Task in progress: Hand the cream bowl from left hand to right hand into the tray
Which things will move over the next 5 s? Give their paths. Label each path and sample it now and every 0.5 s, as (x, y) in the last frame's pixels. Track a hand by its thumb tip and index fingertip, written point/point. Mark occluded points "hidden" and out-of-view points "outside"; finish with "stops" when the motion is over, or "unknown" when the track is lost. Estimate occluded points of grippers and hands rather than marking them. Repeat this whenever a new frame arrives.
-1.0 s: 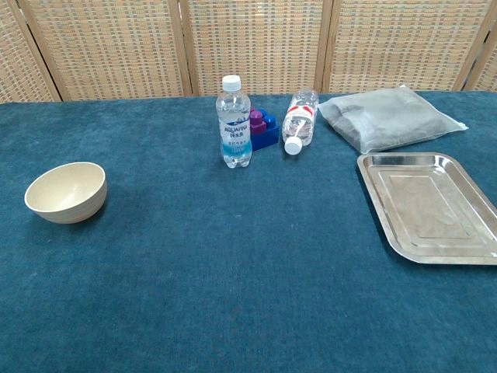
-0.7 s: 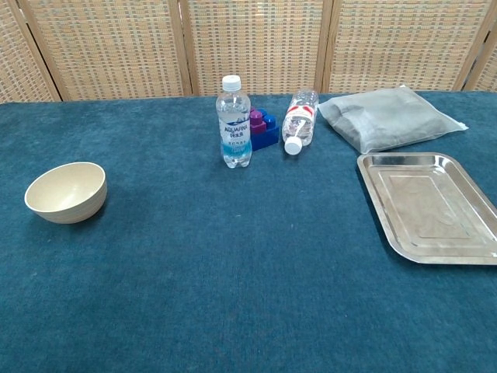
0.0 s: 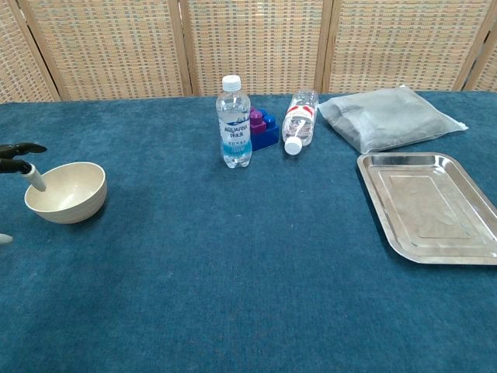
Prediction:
cream bowl: (67, 193) (68, 192) (78, 162) (211, 173) (299, 217) (308, 225) (308, 225) (308, 225) (308, 225) (308, 225) (286, 231)
left hand: (12, 239)/(43, 189) (47, 220)/(53, 207) (62, 197)/(61, 186) (182, 206)/(185, 197) (263, 244)/(283, 221) (216, 222)/(287, 143) (120, 135)/(181, 39) outside outside outside outside
right hand: outside outside outside outside outside outside outside (465, 259)/(377, 176) (381, 265)/(317, 215) (338, 265)/(301, 240) (322, 254)/(312, 245)

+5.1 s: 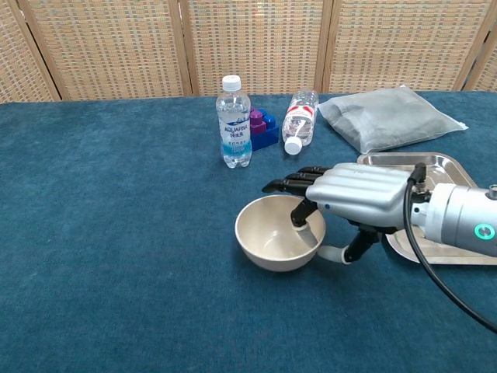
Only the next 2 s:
cream bowl: (280, 232) (336, 144) (412, 164) (439, 180) (444, 185)
right hand: (319, 251)/(315, 245) (370, 162)/(364, 152) (444, 182)/(439, 174) (470, 194)/(441, 170) (488, 178)/(453, 134)

